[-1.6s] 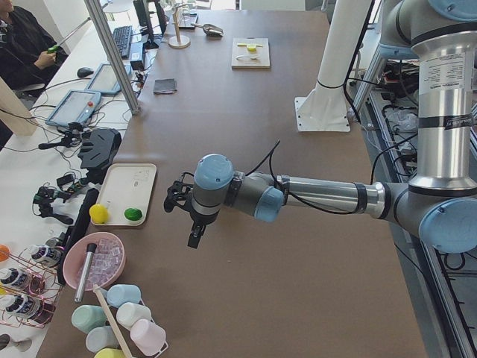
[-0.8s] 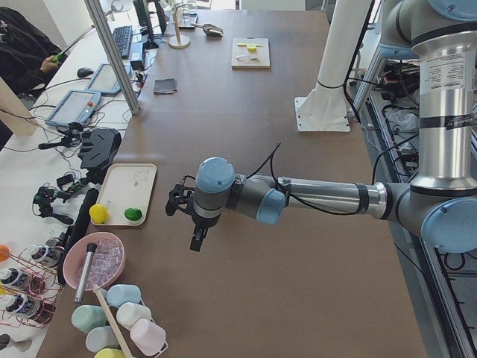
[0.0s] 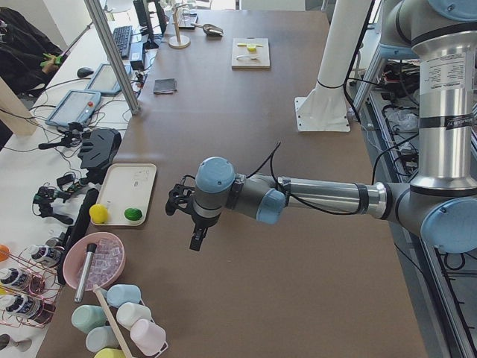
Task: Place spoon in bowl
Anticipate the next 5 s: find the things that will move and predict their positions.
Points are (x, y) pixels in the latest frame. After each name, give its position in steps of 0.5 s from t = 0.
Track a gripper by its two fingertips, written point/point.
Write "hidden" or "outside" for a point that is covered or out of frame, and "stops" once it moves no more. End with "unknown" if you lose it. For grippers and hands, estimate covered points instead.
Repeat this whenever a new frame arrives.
light green bowl: hidden hidden hidden hidden hidden hidden hidden (219, 187) (219, 187) (219, 187) (221, 176)
robot's left gripper: (196, 246)/(205, 221) (196, 245)/(205, 220) (196, 245)/(205, 220) (195, 243)/(204, 218) (193, 240)/(203, 215) (190, 218)/(202, 197) (207, 194)/(215, 174) (213, 195)/(220, 177) (214, 201)/(219, 183) (216, 200)/(219, 189) (218, 195)/(218, 193)

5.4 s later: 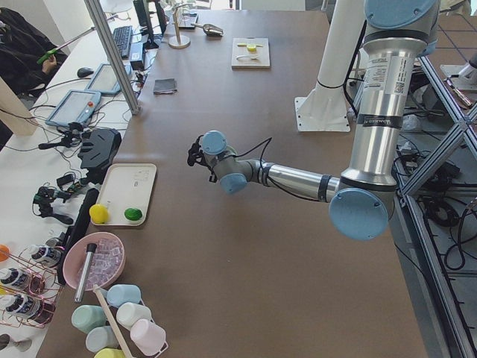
light green bowl: (224, 159) (214, 125) (221, 115) (227, 109) hidden hidden hidden hidden (231, 108) stops
robot's left gripper: (217, 176)/(218, 175) (209, 136)/(209, 135) (221, 121)/(221, 120) (228, 120)/(228, 119) (230, 120)/(231, 115) (217, 120)/(219, 105) (201, 134)/(207, 118) (196, 140)/(203, 124) stops
robot's right gripper: (231, 10)/(231, 5) (229, 13)/(229, 8) (227, 22)/(229, 18) (229, 29)/(231, 24) (230, 31)/(232, 27) (233, 40)/(234, 34) (237, 48)/(237, 41) (241, 55)/(241, 47) (241, 60)/(240, 52) (242, 62)/(241, 54) (242, 61)/(242, 56)

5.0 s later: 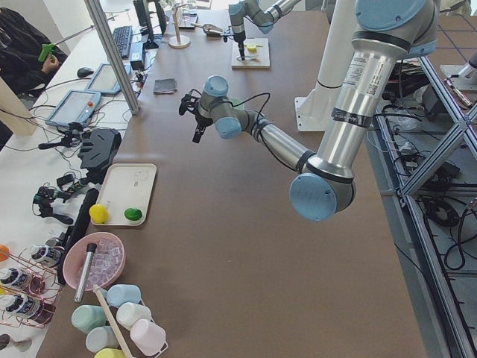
white spoon: (247, 57) (243, 56) (239, 54) (235, 53) (228, 70) (224, 85) (226, 96) (227, 103) (227, 107) stops
robot's left gripper: (196, 142)/(202, 126) (196, 142)/(203, 127) (196, 143)/(203, 127) (193, 147)/(200, 131) (185, 170)/(195, 154) (184, 178)/(195, 163) (184, 182)/(195, 166) (184, 184)/(194, 168) (183, 183)/(194, 168) (178, 193)/(190, 177) (175, 208)/(189, 191)
robot's right gripper: (242, 61)/(242, 56) (242, 59)/(242, 58) (239, 52)/(239, 50) (228, 54)/(228, 53) (217, 70)/(218, 69) (215, 89)/(216, 88) (217, 99)/(218, 98) (220, 102)/(221, 101) (217, 99)/(220, 94) (217, 75)/(220, 69) (215, 45)/(216, 38)

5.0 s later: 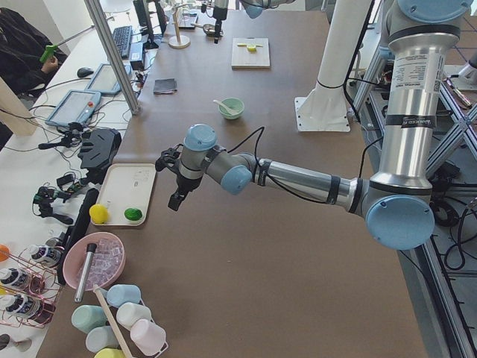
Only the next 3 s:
robot's left gripper: (175, 208)/(189, 191) (180, 219)/(194, 200) (187, 233)/(199, 212) (194, 236)/(203, 212) (201, 241)/(209, 216) (208, 248)/(215, 222) (208, 248)/(215, 222)
robot's right gripper: (215, 45)/(216, 38) (215, 21)/(214, 15) (222, 12)/(221, 7) (228, 13)/(227, 8) (230, 8)/(229, 3) (234, 6)/(233, 1) (234, 6)/(234, 1)

